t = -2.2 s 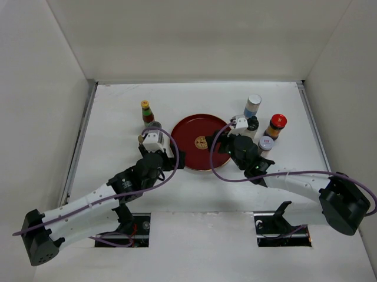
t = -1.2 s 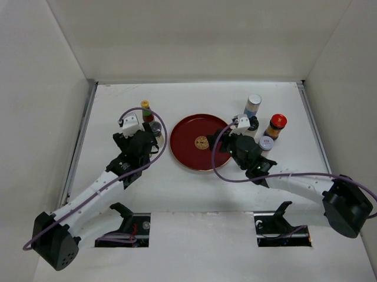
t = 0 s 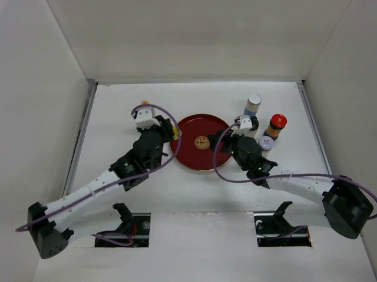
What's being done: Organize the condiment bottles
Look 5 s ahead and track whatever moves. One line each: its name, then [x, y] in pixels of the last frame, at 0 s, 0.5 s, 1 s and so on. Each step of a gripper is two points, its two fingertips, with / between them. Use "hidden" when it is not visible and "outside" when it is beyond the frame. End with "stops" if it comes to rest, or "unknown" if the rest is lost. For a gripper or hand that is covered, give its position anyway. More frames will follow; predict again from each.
small yellow-label bottle: [173, 130] [194, 125] hidden [193, 116] stops
clear grinder with grey top: hidden [156, 133] [156, 133] [156, 133] hidden hidden hidden hidden hidden hidden [183, 129]
robot's left gripper: [162, 120]/[168, 119] [191, 110]/[197, 110] [186, 106]/[201, 106] [161, 113]/[180, 110] [142, 137]/[161, 132] [147, 132]/[158, 129] [144, 130]/[159, 126] [148, 127]/[161, 124] [171, 119]/[185, 118] [176, 121]/[190, 120] [148, 111]/[167, 106]
robot's right gripper: [209, 134]/[223, 132] [219, 129]/[234, 129] [219, 129]/[233, 129] [218, 129]/[234, 129] [216, 132]/[233, 131] stops

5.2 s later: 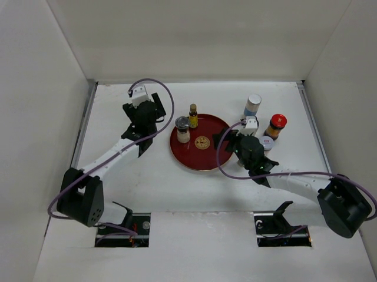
red sauce bottle with yellow cap: hidden hidden hidden [168, 134] [181, 142] stops
small black-capped spice jar: [243, 158] [243, 158] [243, 158] [243, 158] [243, 158] [243, 158] [243, 158] hidden hidden hidden [196, 136]
robot's left gripper: [138, 110]/[157, 104] [140, 105]/[151, 101] [141, 110]/[148, 109] [159, 117]/[166, 117] [178, 126]/[186, 127] [175, 131]/[192, 133] [166, 129]/[189, 130] [145, 146]/[167, 143] [144, 146]/[164, 141] stops
robot's right gripper: [213, 134]/[230, 134] [213, 135]/[230, 134] [212, 135]/[229, 134] [213, 134]/[230, 133] [221, 131]/[223, 131] [228, 128]/[247, 129] [239, 147]/[259, 150] [242, 152]/[252, 153] [228, 132]/[238, 132] [196, 129]/[205, 128] [192, 132]/[207, 131]

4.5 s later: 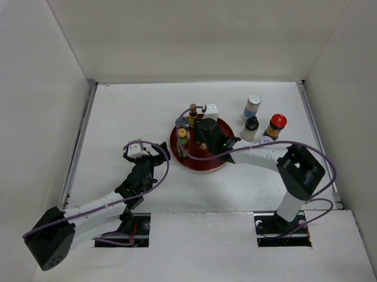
white bottle with black cap: [250, 129] [250, 129] hidden [250, 129] [249, 128] [217, 119] [210, 117] stops
blue-label shaker with silver lid: [252, 107] [252, 107] [252, 107] [252, 107] [252, 107] [252, 107] [252, 107] [251, 107] [247, 108] [226, 112] [215, 126]
robot's right gripper: [195, 129]/[204, 128] [193, 131]/[208, 130] [234, 118]/[253, 122] [243, 124]/[261, 128] [243, 123]/[256, 125] [213, 113]/[226, 113] [203, 113]/[220, 113] [246, 91]/[265, 98] [247, 99]/[259, 102] [228, 102]/[242, 103] [208, 120]/[221, 119]

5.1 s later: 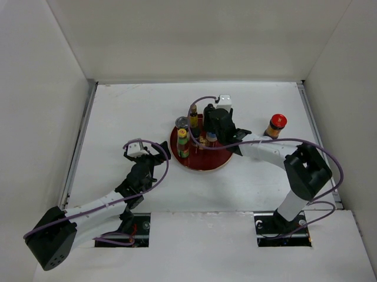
short jar with white lid: hidden hidden [264, 147] hidden hidden [200, 154] stops
dark jar with red lid: [275, 127] [275, 127] [275, 127] [275, 127] [275, 127] [275, 127] [275, 127] [270, 126] [256, 124] [226, 137] [217, 141]
robot's right gripper: [207, 121]/[220, 120] [231, 114]/[251, 118] [257, 138]/[275, 145] [256, 139]/[269, 145] [197, 150]/[211, 148] [193, 146]/[211, 144] [272, 115]/[291, 125] [267, 121]/[283, 128] [258, 119]/[273, 124] [218, 135]/[233, 135] [208, 135]/[227, 134]

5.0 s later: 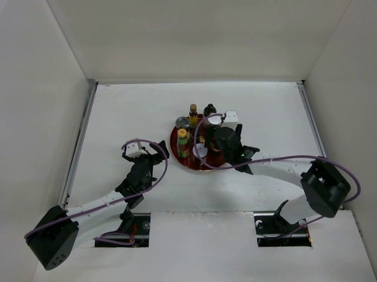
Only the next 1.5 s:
robot's right gripper: [208, 135]/[227, 134] [258, 119]/[275, 129] [267, 131]/[281, 144] [265, 131]/[278, 143]

